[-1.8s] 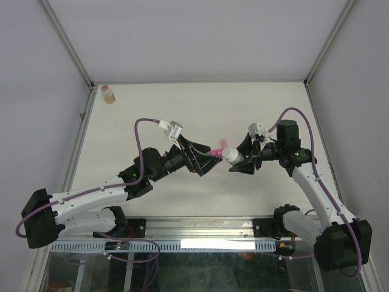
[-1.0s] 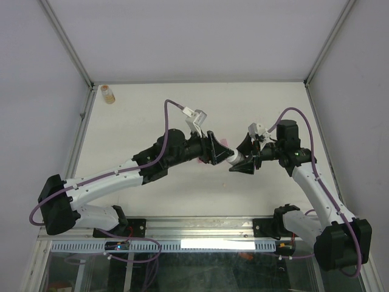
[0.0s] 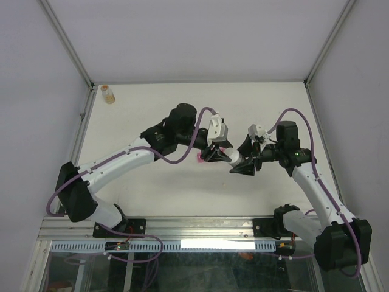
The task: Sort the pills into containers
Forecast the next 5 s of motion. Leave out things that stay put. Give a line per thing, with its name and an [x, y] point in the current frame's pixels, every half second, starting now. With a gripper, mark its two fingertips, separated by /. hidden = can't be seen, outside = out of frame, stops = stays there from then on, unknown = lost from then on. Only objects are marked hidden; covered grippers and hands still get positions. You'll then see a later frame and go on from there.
robot's left gripper: [233, 151]/[232, 160] [218, 137]/[224, 160] [218, 142]/[232, 150] [224, 145]/[236, 150] [229, 149]/[235, 153] [232, 151]/[235, 159] [230, 147]/[234, 173] [215, 143]/[225, 163] [222, 143]/[233, 150] [229, 148]/[237, 152] [232, 150]/[237, 165]

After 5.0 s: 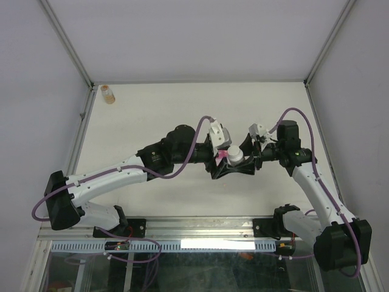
white-capped pill bottle: [236, 156] [236, 156] [237, 157] [237, 157] [235, 158] [196, 145] [158, 125] [152, 101] [146, 99] stops
robot's left gripper: [232, 150]/[238, 170] [220, 138]/[234, 154] [226, 142]/[239, 150] [233, 148]/[238, 152] [230, 148]/[235, 152] [171, 136]/[177, 137] [152, 117]/[158, 116] [148, 94]/[154, 93] [136, 95]/[154, 90] [172, 106]/[189, 114] [196, 145]/[204, 163]
robot's right gripper: [229, 169]/[228, 157] [229, 168]/[228, 157] [229, 168]/[228, 157] [229, 167]/[228, 156] [230, 171]/[228, 151] [229, 169]/[229, 148] [229, 167]/[230, 147] [229, 167]/[230, 147] [229, 166]/[231, 147] [231, 150]/[238, 137] [235, 143]/[243, 136]

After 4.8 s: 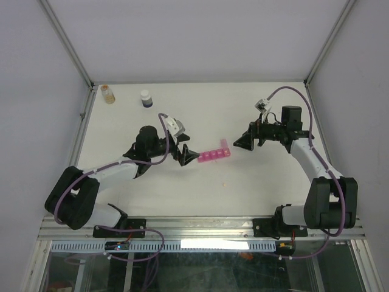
pink pill organizer: [214, 155] [214, 155] [214, 155] [215, 155] [218, 162] stops
robot's left gripper: [190, 138]/[200, 155] [202, 147]/[209, 164] [207, 148]/[212, 162] [210, 154]/[212, 161] [212, 160]/[214, 168] stops
robot's right gripper: [234, 143]/[242, 135] [235, 143]/[243, 139] [235, 143]/[243, 140] [235, 144]/[243, 142] [239, 150]/[239, 150] [233, 151]/[233, 151] [230, 151]/[230, 151] [230, 158]/[230, 158] stops

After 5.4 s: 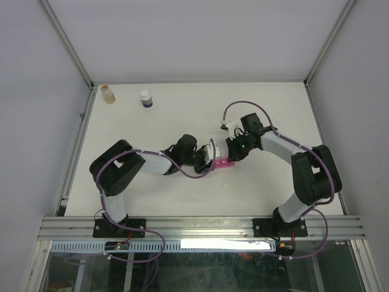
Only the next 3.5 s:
pink pill organizer: [218, 164] [217, 163] [216, 161] [202, 137] [185, 113] [176, 105] stops
robot's left gripper: [213, 161]/[214, 169] [213, 161]/[214, 168] [211, 159]/[213, 167] [195, 137]/[199, 144] [178, 106]/[182, 112] [166, 98]/[177, 111] [164, 81]/[181, 90] [153, 91]/[168, 97]
robot's right gripper: [229, 161]/[229, 161] [231, 157]/[232, 156] [234, 152]/[236, 150] [239, 147]/[242, 144] [241, 147]/[243, 144] [241, 147]/[244, 143] [246, 143]/[261, 130] [268, 99]/[293, 89]

